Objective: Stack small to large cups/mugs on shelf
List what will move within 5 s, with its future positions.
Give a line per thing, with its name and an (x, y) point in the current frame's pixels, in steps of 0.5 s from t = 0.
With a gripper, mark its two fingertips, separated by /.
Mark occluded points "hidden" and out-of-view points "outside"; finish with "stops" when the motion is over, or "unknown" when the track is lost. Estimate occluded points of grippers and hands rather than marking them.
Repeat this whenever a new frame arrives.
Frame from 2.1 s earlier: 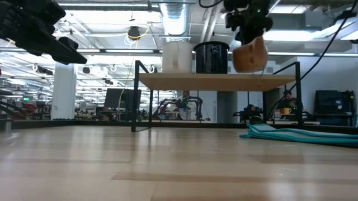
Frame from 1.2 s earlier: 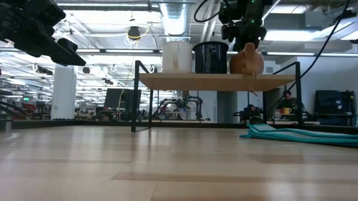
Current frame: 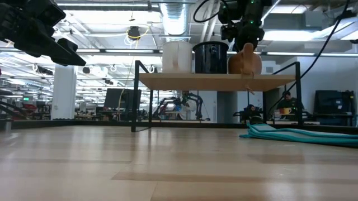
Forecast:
robot's right gripper: (239, 69)/(238, 70) (237, 69)/(237, 70) (235, 68)/(235, 69) (236, 69)/(234, 69) (236, 69)/(235, 69) (233, 67)/(230, 67) (231, 65)/(228, 66) (231, 65)/(228, 66) (233, 60)/(231, 61) (238, 47)/(237, 49) (250, 30)/(248, 35)

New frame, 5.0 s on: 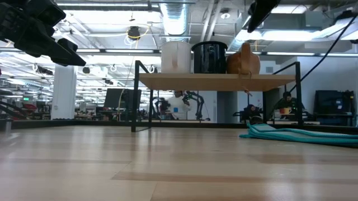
robot's left gripper: (84, 64)/(70, 58) (87, 60)/(73, 53) (88, 58)/(75, 50) (94, 56)/(86, 48) (98, 46)/(98, 44) (103, 48)/(103, 48) (104, 53)/(104, 53) (104, 71)/(104, 71) stops
robot's right gripper: (250, 30)/(248, 35) (265, 3)/(262, 9) (275, 12)/(274, 13) (277, 11)/(277, 12) (275, 9)/(275, 10) (274, 17)/(274, 17) (284, 23)/(284, 23) (278, 42)/(278, 42) (278, 49)/(278, 49) (280, 60)/(280, 60) (279, 61)/(279, 61)

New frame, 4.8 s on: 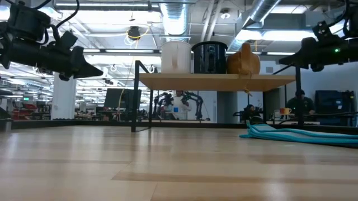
robot's left gripper: (102, 73)/(102, 73) (99, 61)/(99, 61) (96, 64)/(96, 64) (96, 65)/(96, 65) (97, 65)/(97, 65) (97, 67)/(97, 67) (98, 73)/(98, 73) stops

